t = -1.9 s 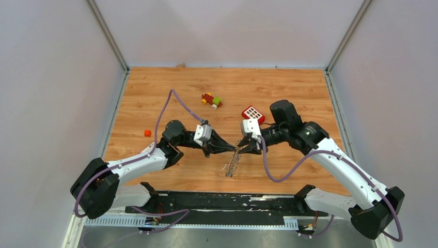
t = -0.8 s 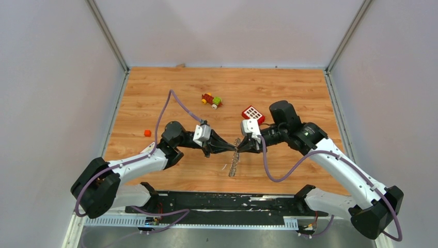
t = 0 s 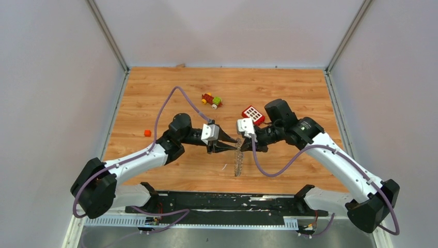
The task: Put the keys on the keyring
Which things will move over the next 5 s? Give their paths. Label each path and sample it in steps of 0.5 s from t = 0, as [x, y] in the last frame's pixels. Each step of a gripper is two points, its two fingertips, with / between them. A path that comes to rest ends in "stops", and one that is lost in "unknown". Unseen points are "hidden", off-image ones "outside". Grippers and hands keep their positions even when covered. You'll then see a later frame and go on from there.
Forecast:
robot's left gripper: [237, 143]/[237, 148] [239, 143]/[238, 149] [241, 146]/[240, 149] [241, 147]/[240, 149] [241, 148]/[241, 148] [240, 149]/[240, 150] [240, 149]/[240, 149] [238, 151]/[238, 151] stops

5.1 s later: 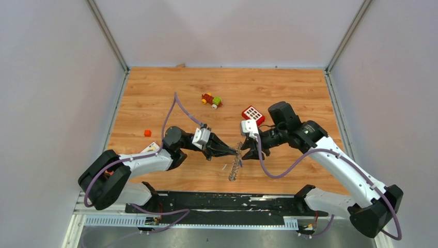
robot's left gripper: [238, 153]/[238, 153] [238, 153]/[238, 153] [238, 152]/[238, 152] [238, 151]/[238, 151] [239, 150]/[239, 150] [240, 147]/[240, 149] [241, 143]/[240, 148] stops
robot's right gripper: [242, 158]/[241, 150] [241, 155]/[240, 148] [240, 154]/[239, 148] [239, 153]/[239, 149] [239, 152]/[239, 150] [242, 151]/[242, 150] [243, 147]/[243, 146] stops

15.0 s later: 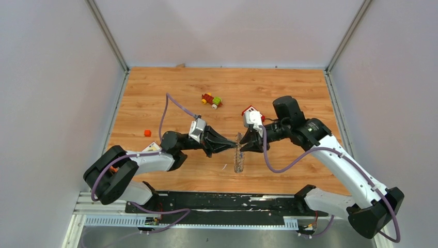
large metal keyring with small rings: [239, 153] [232, 160] [232, 151] [234, 154] [237, 160] [238, 159] [234, 158] [232, 158] [231, 157] [233, 155] [236, 154]

